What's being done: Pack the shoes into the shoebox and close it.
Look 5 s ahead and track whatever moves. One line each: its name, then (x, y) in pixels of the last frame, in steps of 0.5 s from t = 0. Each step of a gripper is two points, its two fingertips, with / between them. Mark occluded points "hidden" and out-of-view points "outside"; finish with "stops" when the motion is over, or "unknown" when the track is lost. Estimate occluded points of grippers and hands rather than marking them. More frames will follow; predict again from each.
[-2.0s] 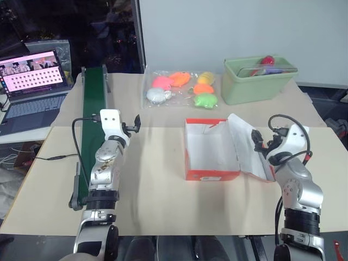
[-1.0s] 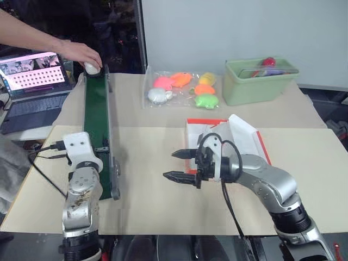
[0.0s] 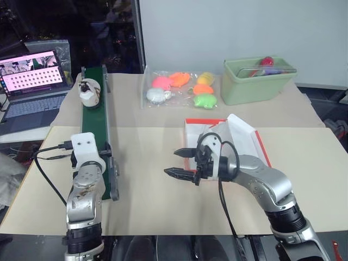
white sneaker with brown laces: (89, 93) (89, 110) (98, 118) (119, 113) (141, 107) (156, 110) (166, 111) (166, 108) (166, 108) (210, 79) (219, 131)
left gripper: (74, 145)/(107, 141) (74, 144)/(107, 141) (81, 139)/(113, 137) (103, 127)/(130, 129) (126, 115)/(148, 120) (145, 111)/(167, 115) (156, 113)/(178, 117) (153, 113)/(175, 120) (151, 111)/(175, 122) (157, 120)/(179, 133) (160, 121)/(181, 135)
right gripper: (164, 171)/(173, 153) (163, 169)/(174, 152) (165, 161)/(173, 144) (171, 145)/(175, 128) (178, 128)/(176, 111) (172, 127)/(170, 109) (167, 121)/(164, 101) (167, 119)/(163, 107) (167, 119)/(163, 108) (207, 89)/(206, 78) (218, 133)/(216, 129)

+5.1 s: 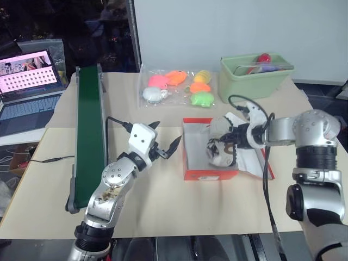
white sneaker with brown laces: (221, 142) (222, 150) (219, 154) stops
white sneaker with brown laces: hidden hidden hidden hidden hidden (91, 67) (92, 80) (92, 96) (91, 112) (90, 128) (90, 136)
left gripper: (160, 121)/(182, 135) (157, 120)/(179, 134) (132, 119)/(156, 129) (66, 139)/(97, 135) (68, 140)/(99, 135) (70, 141)/(102, 136) (73, 140)/(105, 137) (70, 134)/(104, 130) (69, 134)/(103, 129) (73, 138)/(103, 133) (78, 143)/(101, 139)
right gripper: (220, 142)/(219, 139) (213, 145)/(212, 142) (199, 129)/(199, 124) (169, 166)/(175, 147) (170, 170)/(176, 150) (171, 173)/(178, 152) (173, 173)/(181, 152) (170, 171)/(179, 151) (168, 170)/(177, 151) (168, 169)/(177, 149) (168, 166)/(179, 146)

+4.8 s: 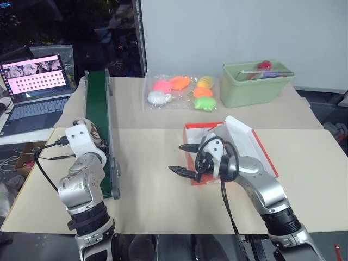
white sneaker with brown laces: (90, 136) (90, 136) (93, 134) (94, 110) (163, 104) (167, 107) (166, 106) (164, 102) (161, 99) (175, 89) (204, 94)
left gripper: (78, 144)/(102, 139) (79, 142)/(101, 139) (81, 141)/(103, 138) (83, 122)/(104, 121) (151, 117)/(169, 117) (158, 117)/(176, 118) (157, 116)/(175, 118) (155, 114)/(173, 116) (153, 111)/(172, 113) (158, 119)/(177, 123) (162, 135)/(178, 143)
right gripper: (168, 167)/(178, 147) (169, 164)/(180, 145) (170, 158)/(181, 141) (171, 142)/(184, 129) (170, 122)/(166, 117) (171, 116)/(169, 108) (170, 114)/(167, 107) (171, 113)/(168, 106) (171, 110)/(168, 103) (185, 95)/(184, 88) (213, 93)/(211, 88)

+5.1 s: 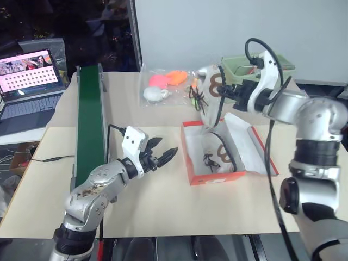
white sneaker with brown laces: (219, 154) (219, 154) (220, 154) (222, 154) (221, 155) (223, 154) (223, 154) (223, 154) (223, 154) (223, 154) (225, 147)
white sneaker with brown laces: (210, 96) (204, 131) (199, 148) (202, 151) (200, 153) (202, 153) (202, 153) (202, 153) (202, 153) (202, 153) (206, 148)
red shoebox with hinged lid: (226, 151) (226, 151) (227, 151) (227, 151) (226, 152) (228, 151) (228, 151) (228, 151) (228, 151) (228, 151) (232, 133)
left gripper: (163, 138)/(178, 147) (170, 137)/(184, 149) (170, 136)/(186, 148) (171, 135)/(186, 147) (171, 135)/(186, 148) (174, 136)/(188, 149) (176, 138)/(190, 152) (177, 142)/(190, 157) (179, 145)/(188, 165) (184, 143)/(194, 163) (184, 144)/(194, 163)
right gripper: (219, 93)/(216, 89) (211, 123)/(209, 120) (205, 140)/(203, 137) (208, 145)/(206, 142) (205, 146)/(203, 142) (207, 134)/(206, 132) (228, 131)/(227, 129) (268, 159)/(267, 156) (257, 185)/(256, 183) (252, 176)/(255, 173) (269, 141)/(275, 140)

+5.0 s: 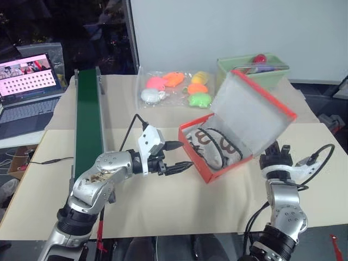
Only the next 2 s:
red shoebox with hinged lid: (232, 133) (214, 147) (216, 147) (214, 148) (219, 148)
left gripper: (184, 144)/(194, 163) (179, 142)/(190, 160) (179, 142)/(190, 160) (178, 141)/(190, 159) (146, 122)/(163, 130)
right gripper: (269, 141)/(275, 140) (219, 131)/(220, 128) (197, 132)/(198, 129) (195, 136)/(195, 133) (245, 90)/(245, 86)

